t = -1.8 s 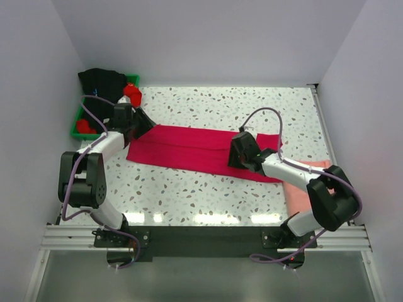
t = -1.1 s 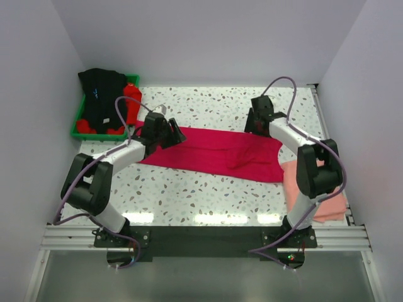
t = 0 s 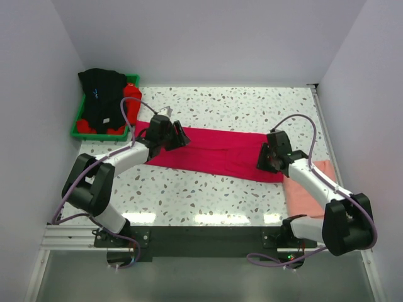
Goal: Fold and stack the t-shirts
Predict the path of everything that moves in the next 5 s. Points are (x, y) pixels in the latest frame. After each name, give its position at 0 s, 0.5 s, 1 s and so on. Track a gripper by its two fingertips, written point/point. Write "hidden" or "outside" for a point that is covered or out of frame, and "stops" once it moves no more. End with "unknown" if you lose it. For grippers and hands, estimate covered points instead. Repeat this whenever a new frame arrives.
crimson t-shirt: (207, 152) (207, 152) (205, 148) (207, 152) (213, 159) (215, 160) (218, 158) (226, 148) stops
robot's left gripper: (179, 144)/(189, 141) (170, 149)/(179, 146) (170, 154)/(175, 152) (191, 173)/(194, 172) (224, 175)/(233, 174) (202, 174)/(206, 175) (191, 190)/(194, 190) (214, 183)/(218, 183) (206, 176)/(213, 176) (192, 194)/(198, 195) (194, 198)/(198, 198)
robot's right gripper: (257, 166)/(263, 168) (254, 159)/(261, 161) (251, 158)/(258, 161) (245, 124)/(253, 126) (233, 114)/(251, 114) (233, 120)/(251, 122) (227, 122)/(240, 124) (221, 109)/(238, 109) (229, 105)/(249, 106) (237, 178)/(252, 180) (240, 195)/(252, 198)

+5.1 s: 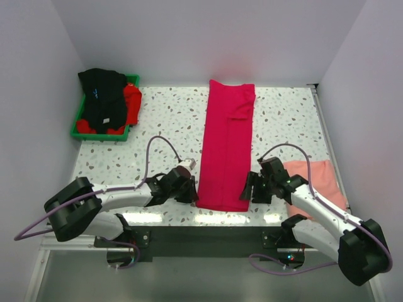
crimson t-shirt: (227, 147) (227, 147) (227, 147) (227, 147) (227, 147) (227, 147) (227, 148) (225, 155) (225, 145) (225, 136) (225, 132)
robot's left gripper: (194, 198)/(198, 198) (192, 201)/(196, 202) (189, 203)/(198, 205) (193, 202)/(202, 203) (193, 200)/(202, 200) (198, 200)/(202, 200) (200, 204)/(200, 204) (198, 215)/(198, 215) (206, 188)/(206, 188) (207, 154)/(207, 154) (205, 136)/(205, 136)
robot's right gripper: (240, 198)/(251, 201) (243, 211)/(247, 212) (242, 208)/(249, 211) (243, 208)/(251, 211) (243, 204)/(250, 208) (244, 206)/(250, 208) (246, 210)/(247, 210) (248, 213)/(249, 213) (248, 198)/(249, 198) (244, 157)/(244, 157) (246, 138)/(246, 139)

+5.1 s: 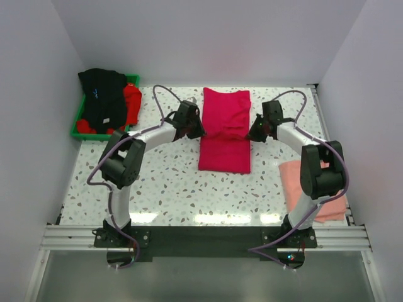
crimson t-shirt: (225, 131) (225, 130) (225, 130) (225, 130) (226, 131) (226, 131) (226, 131) (226, 131) (226, 131) (226, 131) (224, 147)
robot's left gripper: (205, 134)/(205, 134) (200, 128)/(208, 125) (204, 132)/(207, 131) (205, 157)/(207, 156) (210, 152)/(213, 152) (215, 168)/(217, 168) (205, 169)/(211, 168) (196, 173)/(205, 171) (198, 169)/(204, 167) (201, 166)/(201, 166) (197, 181)/(197, 181)
robot's right gripper: (247, 137)/(247, 137) (245, 130)/(250, 134) (237, 134)/(244, 137) (237, 161)/(243, 164) (240, 158)/(245, 161) (238, 170)/(241, 172) (250, 167)/(254, 170) (247, 172)/(254, 176) (245, 168)/(250, 171) (246, 169)/(246, 169) (249, 179)/(250, 179)

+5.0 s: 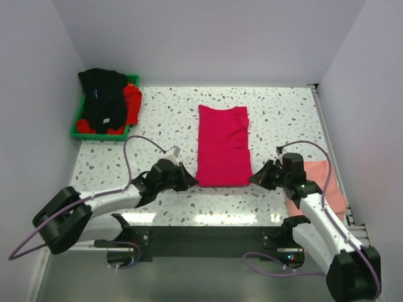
crimson t-shirt: (224, 147) (225, 163) (224, 153) (224, 146) (222, 138) (222, 138) (222, 138) (222, 138) (221, 138) (224, 139) (249, 147)
robot's left gripper: (197, 181)/(197, 181) (198, 196)/(198, 196) (200, 157)/(200, 157) (199, 128)/(199, 128) (192, 118)/(200, 113) (193, 124)/(198, 121) (199, 116)/(204, 115) (200, 118)/(205, 116) (200, 118)/(205, 116) (195, 117)/(201, 114) (184, 104)/(191, 101)
robot's right gripper: (249, 179)/(250, 179) (255, 198)/(255, 199) (253, 167)/(254, 167) (247, 132)/(248, 132) (239, 118)/(251, 126) (241, 126)/(254, 133) (240, 129)/(252, 135) (239, 127)/(251, 132) (236, 130)/(245, 133) (244, 136)/(244, 136) (265, 147)/(266, 147)

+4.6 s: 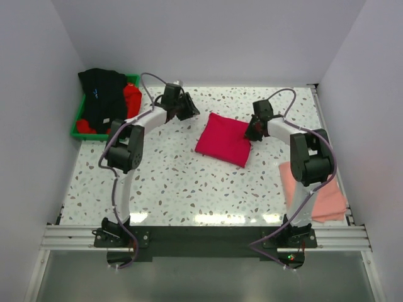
crimson t-shirt: (225, 140) (253, 148) (281, 157) (299, 161) (308, 159) (312, 158) (312, 171) (312, 186) stops
robot's left gripper: (193, 115)/(199, 113) (184, 106)/(190, 103) (180, 114)/(187, 111) (180, 116)/(187, 114) (181, 116)/(187, 114) (181, 116)/(187, 114) (181, 124)/(188, 121) (181, 128)/(188, 126) (175, 136)/(182, 135) (165, 149)/(174, 149) (161, 151)/(171, 152)
robot's right gripper: (247, 138)/(247, 138) (269, 148)/(270, 148) (303, 147)/(304, 147) (328, 150)/(328, 150) (333, 148)/(333, 148) (337, 142)/(337, 143) (333, 157)/(343, 170) (316, 156)/(334, 176) (262, 146)/(283, 156) (224, 159)/(246, 158) (224, 163)/(245, 161)

